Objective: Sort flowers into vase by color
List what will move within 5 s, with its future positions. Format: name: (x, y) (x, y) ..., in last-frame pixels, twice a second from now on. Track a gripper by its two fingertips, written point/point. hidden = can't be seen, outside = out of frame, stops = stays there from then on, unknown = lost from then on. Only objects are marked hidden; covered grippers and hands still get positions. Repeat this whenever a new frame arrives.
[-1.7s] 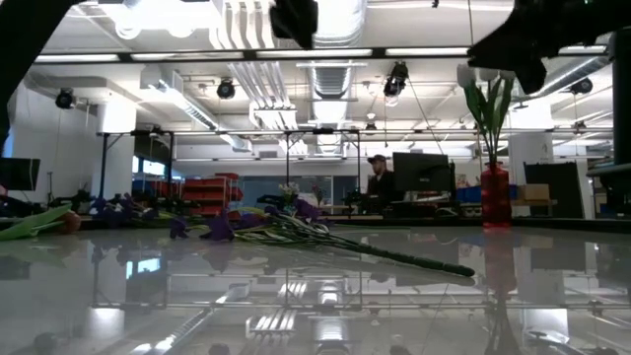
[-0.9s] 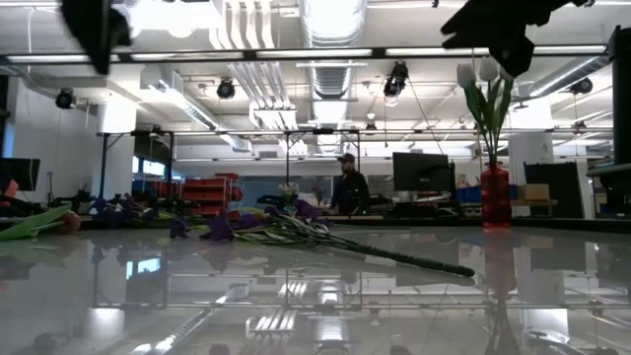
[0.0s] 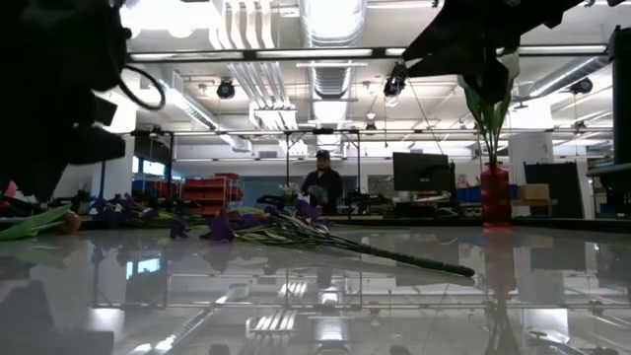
red tulip with green leaves: (37, 224) (37, 224) (37, 224) (32, 230) (55, 227) (85, 230) (101, 233) (96, 233) (101, 233) (116, 228) (134, 112)
robot's left gripper: (29, 192)/(40, 197) (5, 206)/(19, 211) outside/(22, 217) outside/(14, 250) (9, 239)/(11, 239) (80, 218)/(80, 218) (55, 219)/(69, 219) (96, 211)/(123, 215) (87, 258)/(108, 259) (116, 253)/(117, 253) (193, 121)/(193, 121)
robot's right gripper: (404, 52)/(407, 63) (407, 45)/(410, 57) (407, 44)/(410, 57) (413, 38)/(415, 52) (413, 37)/(416, 52) (413, 37)/(416, 52) (419, 28)/(422, 48) (422, 21)/(426, 49) (439, 34)/(441, 60) (439, 61)/(443, 87) (441, 47)/(444, 73)

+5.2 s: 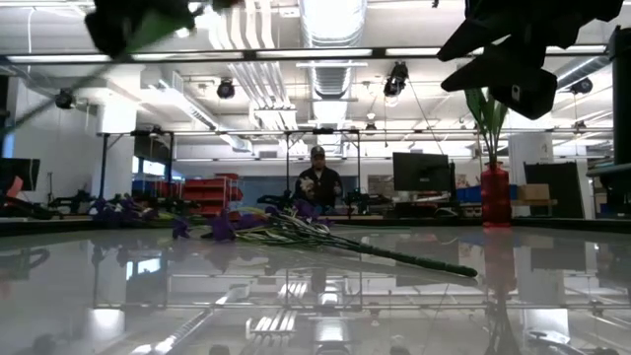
robot's left gripper: (190, 33)/(190, 33) outside outside outside outside outside outside outside outside outside outside
robot's right gripper: (438, 45)/(442, 70) (428, 29)/(431, 54) (418, 19)/(422, 43) outside/(392, 18) outside outside outside outside outside stops

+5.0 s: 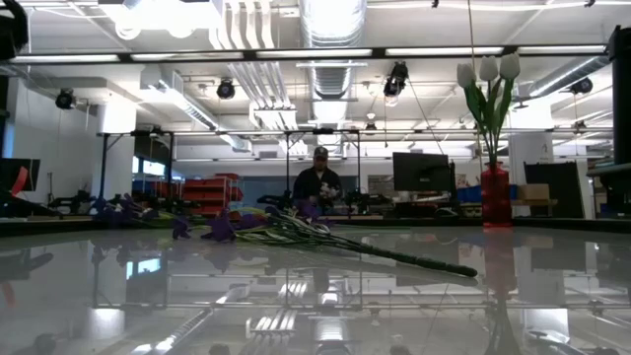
purple flower bunch: (301, 235) (301, 235) (301, 235) (302, 237) (297, 238) (264, 153) hidden hidden hidden hidden hidden
robot's right gripper: outside outside (302, 1)/(325, 27) (279, 184)/(305, 188) (287, 225)/(303, 224) (267, 138)/(267, 138) (293, 44)/(293, 44) outside outside outside outside

